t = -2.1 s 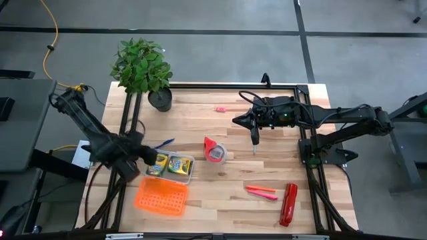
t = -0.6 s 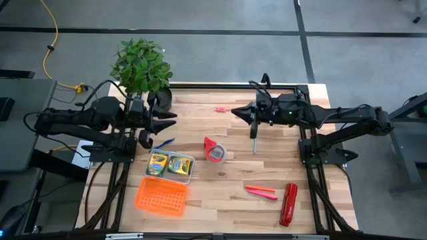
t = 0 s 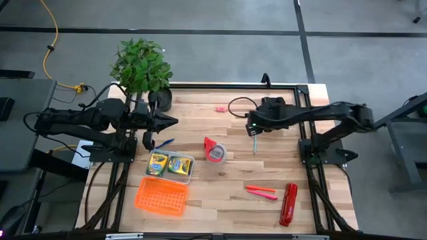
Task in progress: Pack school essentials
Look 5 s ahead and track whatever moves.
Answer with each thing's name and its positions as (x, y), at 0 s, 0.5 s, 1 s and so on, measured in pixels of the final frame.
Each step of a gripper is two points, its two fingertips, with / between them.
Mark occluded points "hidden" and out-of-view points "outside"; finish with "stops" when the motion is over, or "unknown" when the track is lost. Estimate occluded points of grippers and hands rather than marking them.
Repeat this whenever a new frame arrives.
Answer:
teal pencil with pink eraser: (256, 137) (256, 137) (256, 137) (256, 137) (258, 136) (252, 130) (234, 121) (223, 117) (221, 119) (218, 121) (214, 119)
robot's left gripper: (178, 121)/(178, 121) (178, 120)/(178, 120) (180, 121)/(180, 121) (180, 120)/(180, 120) (180, 120)/(180, 120) (180, 118)/(180, 119) (184, 115)/(184, 121) (207, 120)/(207, 131) (219, 124)/(218, 133) (223, 126)/(223, 129) (220, 126)/(220, 126)
robot's right gripper: (257, 127)/(264, 125) (253, 129)/(259, 128) (253, 126)/(260, 125) (254, 130)/(259, 130) (256, 130)/(256, 130) (247, 123)/(247, 123) (231, 113)/(231, 113) (221, 112)/(221, 112) stops

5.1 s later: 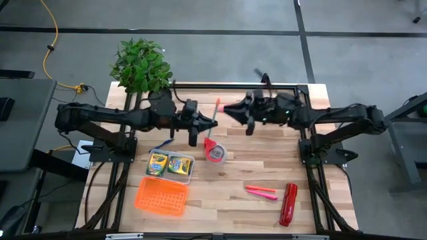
teal pencil with pink eraser: (213, 119) (190, 119) (180, 126) (178, 143) (172, 166) (173, 171) (174, 161) stops
robot's left gripper: (217, 124)/(217, 124) (193, 123)/(193, 123) (186, 127)/(186, 127) (179, 156)/(179, 156) (165, 168)/(165, 168) (166, 171)/(166, 172) (168, 159)/(168, 159) (171, 159)/(171, 159) (171, 157)/(170, 160) (174, 157)/(172, 162) (185, 159)/(183, 164)
robot's right gripper: (224, 111)/(224, 108) (244, 111)/(245, 102) (242, 115)/(243, 106) (242, 116)/(243, 107) stops

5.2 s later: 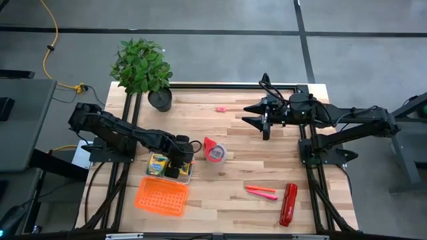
robot's left gripper: (186, 160)/(184, 165) (183, 162)/(183, 163) (181, 161)/(181, 161) (179, 159)/(178, 159) (180, 159)/(180, 160) (180, 157)/(179, 161) (194, 133)/(193, 142) (188, 120)/(187, 127) stops
robot's right gripper: (242, 118)/(243, 110) (242, 119)/(244, 110) (242, 119)/(244, 110) (242, 119)/(244, 111) (242, 119)/(244, 111) (242, 119)/(244, 111) (242, 118)/(244, 110) (242, 119)/(244, 110) (242, 121)/(243, 114) (255, 180)/(256, 171) (264, 196)/(264, 187)

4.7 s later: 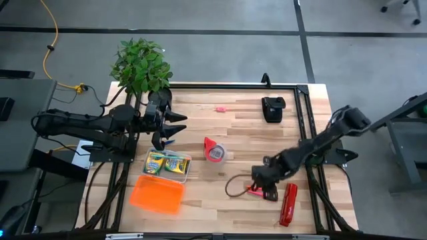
orange pen: (261, 189) (261, 189) (261, 189) (261, 188) (260, 187) (261, 183) (266, 172) (240, 160) (230, 152) (221, 144) (212, 137)
robot's left gripper: (187, 118)/(186, 126) (187, 118)/(186, 126) (187, 117)/(187, 125) (187, 117)/(187, 125) (187, 117)/(187, 125) (187, 117)/(187, 125) (187, 116)/(187, 124) (187, 116)/(187, 124) (191, 118)/(190, 126) (191, 117)/(191, 124) (209, 129)/(208, 137)
robot's right gripper: (263, 190)/(264, 180) (264, 194)/(265, 185) (262, 193)/(262, 184) (260, 189)/(260, 180) (261, 189)/(261, 180) (262, 183)/(263, 181) (268, 173)/(268, 172) (239, 160)/(239, 160) (220, 134)/(220, 134) (218, 134)/(218, 134) (212, 140)/(212, 140)

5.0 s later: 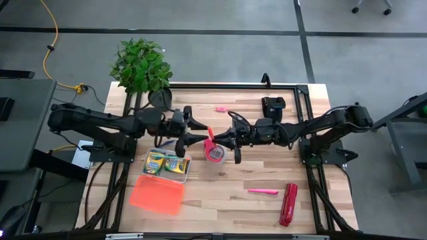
orange pen: (212, 137) (212, 137) (211, 137) (201, 129) (183, 124) (173, 139) (163, 155) (164, 157) stops
robot's left gripper: (209, 129)/(208, 137) (216, 130)/(216, 137) (214, 131)/(214, 133) (203, 122)/(203, 124) (183, 116)/(183, 118) (183, 121)/(183, 123) (171, 154)/(171, 156) (172, 163)/(171, 165) (172, 161)/(171, 165) (173, 154)/(170, 162) (182, 116)/(183, 126)
robot's right gripper: (212, 140)/(212, 140) (212, 140)/(212, 140) (212, 140)/(212, 140) (222, 137)/(223, 130) (233, 122)/(235, 114) (233, 123)/(235, 115) (234, 119)/(236, 111) stops

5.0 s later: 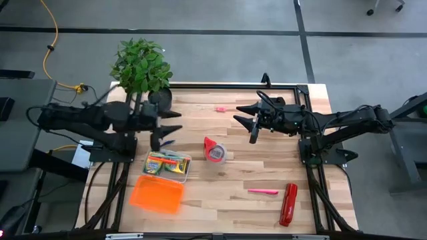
pink pen: (263, 191) (263, 191) (263, 191) (263, 191) (263, 191) (263, 189) (263, 177) (244, 149) (231, 126) (228, 123) (214, 131)
robot's left gripper: (182, 116)/(183, 126) (180, 118)/(181, 127) (180, 117)/(181, 126) (180, 116)/(181, 126) (180, 114)/(181, 123) (179, 113)/(181, 123) (179, 113)/(181, 123) (180, 113)/(181, 123) (185, 113)/(186, 122) (189, 118)/(189, 126) (207, 122)/(208, 131)
robot's right gripper: (233, 116)/(236, 108) (233, 118)/(235, 111) (239, 147)/(240, 140) (262, 187)/(263, 179) (266, 195)/(268, 187) (266, 190)/(267, 186) (267, 180)/(267, 180) (243, 156)/(243, 156) (229, 126)/(229, 126) (228, 125)/(228, 125) (213, 134)/(213, 134)

